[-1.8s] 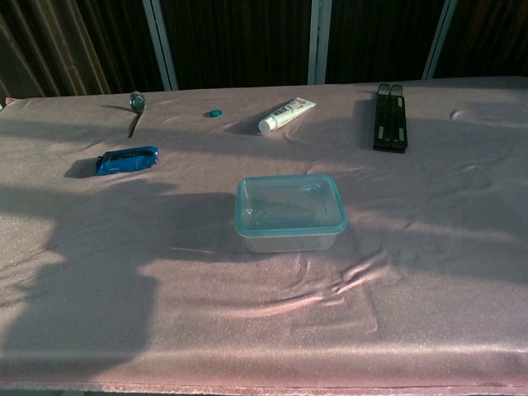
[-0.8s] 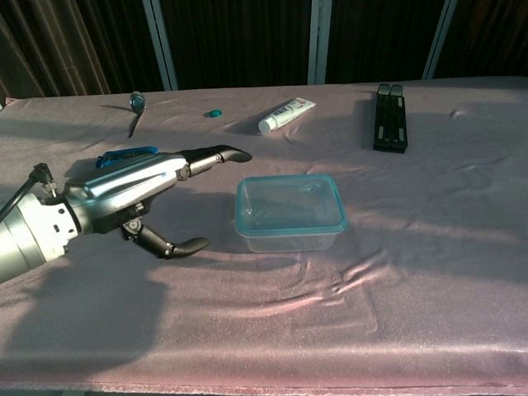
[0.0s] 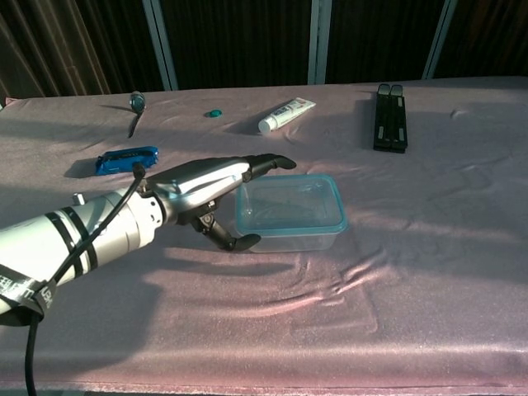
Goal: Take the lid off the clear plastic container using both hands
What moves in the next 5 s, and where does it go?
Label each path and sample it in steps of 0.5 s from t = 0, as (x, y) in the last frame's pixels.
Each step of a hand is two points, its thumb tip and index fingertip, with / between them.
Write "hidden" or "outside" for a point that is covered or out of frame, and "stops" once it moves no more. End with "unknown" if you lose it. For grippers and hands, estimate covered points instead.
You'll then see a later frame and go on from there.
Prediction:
clear plastic container: (290, 216) (290, 214) (291, 209) (294, 208) (309, 222) (324, 233) (331, 241) (331, 248) stops
translucent blue lid: (290, 205) (291, 202) (292, 197) (295, 194) (310, 209) (326, 220) (333, 228) (332, 235) (331, 237) (332, 235) (333, 232)
left robot hand: (260, 238)/(295, 166) (263, 238)/(296, 169) (267, 237)/(297, 171) (270, 238)/(299, 171) (281, 255)/(314, 179) (294, 266)/(329, 184) (300, 276)/(336, 195) (298, 282)/(337, 208) (296, 283)/(334, 215) stops
right robot hand: outside outside outside outside (526, 223)/(462, 148) (472, 241)/(418, 183) (401, 266)/(360, 224) (373, 281)/(335, 243) (377, 279)/(339, 248) (379, 275)/(339, 247) (382, 271)/(339, 243)

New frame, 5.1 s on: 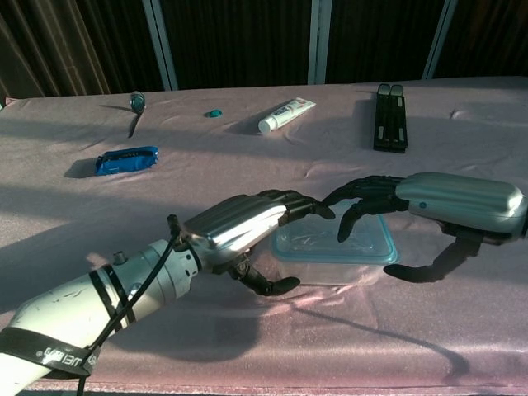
clear plastic container: (332, 245) (332, 247) (332, 247) (331, 247) (333, 250) (332, 249) (335, 251) (337, 261) stops
translucent blue lid: (333, 231) (332, 233) (332, 233) (331, 231) (333, 232) (332, 228) (334, 210) (379, 178) (413, 185) (449, 208) (461, 229)
left robot hand: (299, 280)/(334, 217) (299, 281)/(335, 218) (299, 282)/(335, 217) (299, 283)/(337, 207) (300, 285)/(339, 204) (301, 283)/(341, 200) (296, 262)/(338, 178) (273, 247)/(317, 160) (229, 226)/(266, 142) (205, 225)/(238, 142) (137, 225)/(172, 142)
right robot hand: (384, 269)/(341, 241) (391, 269)/(346, 243) (389, 266)/(346, 243) (384, 258)/(345, 234) (374, 251)/(351, 236) (362, 239)/(356, 231) (360, 218)/(355, 211) (398, 168)/(396, 163) (423, 182)/(422, 176) (468, 219)/(430, 171) outside

